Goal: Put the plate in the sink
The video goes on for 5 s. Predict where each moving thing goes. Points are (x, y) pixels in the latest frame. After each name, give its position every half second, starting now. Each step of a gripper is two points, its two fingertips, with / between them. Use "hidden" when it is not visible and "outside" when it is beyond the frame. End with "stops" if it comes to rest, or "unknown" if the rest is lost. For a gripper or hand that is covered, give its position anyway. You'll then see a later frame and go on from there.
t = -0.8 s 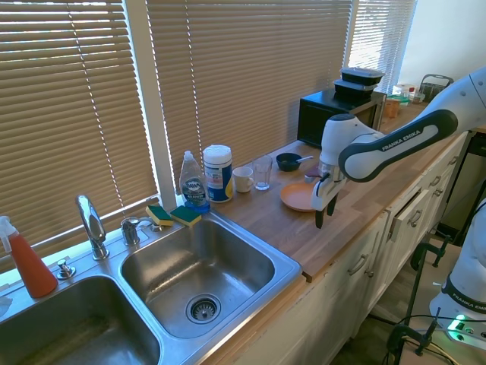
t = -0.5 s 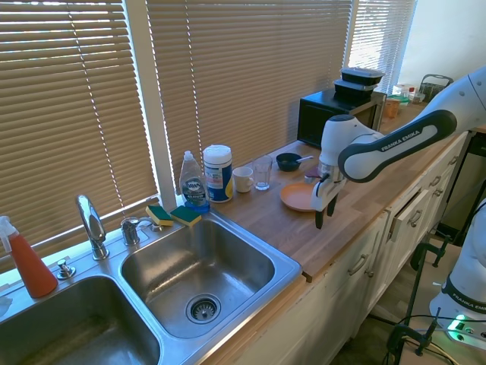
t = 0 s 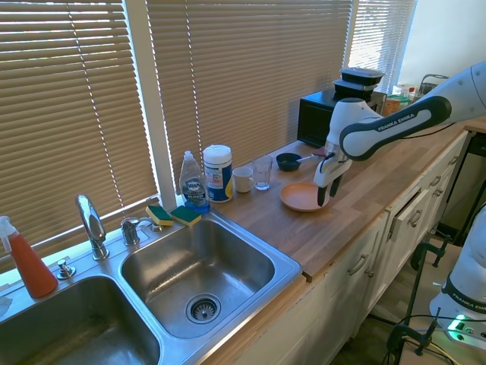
orange plate: (305, 197) (305, 197) (305, 197) (305, 197) (304, 197) (303, 198) (303, 200) (303, 202) (296, 202) (279, 208) (238, 234)
gripper: (332, 194)/(321, 202) (336, 183)/(324, 188) (327, 184)/(317, 189) (319, 188)/(310, 192) (316, 190)/(307, 194) (315, 191)/(310, 193) (313, 193)/(311, 193) (311, 194)/(311, 194) (306, 193)/(306, 193) (295, 197)/(295, 197) (265, 213)/(265, 213)

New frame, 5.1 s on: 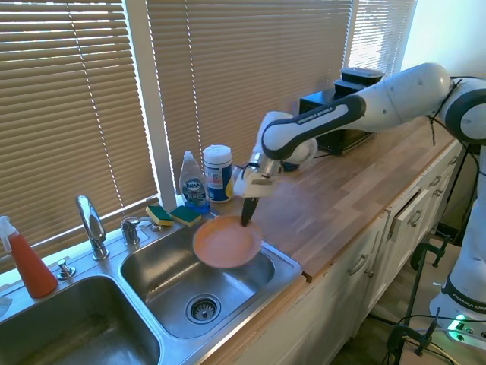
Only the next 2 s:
orange plate: (227, 241) (194, 273) (189, 290) (193, 298) (197, 305)
gripper: (249, 221)/(249, 221) (212, 253)/(212, 253) (208, 268)/(208, 268) (209, 267)/(207, 269) (209, 249)/(200, 253)

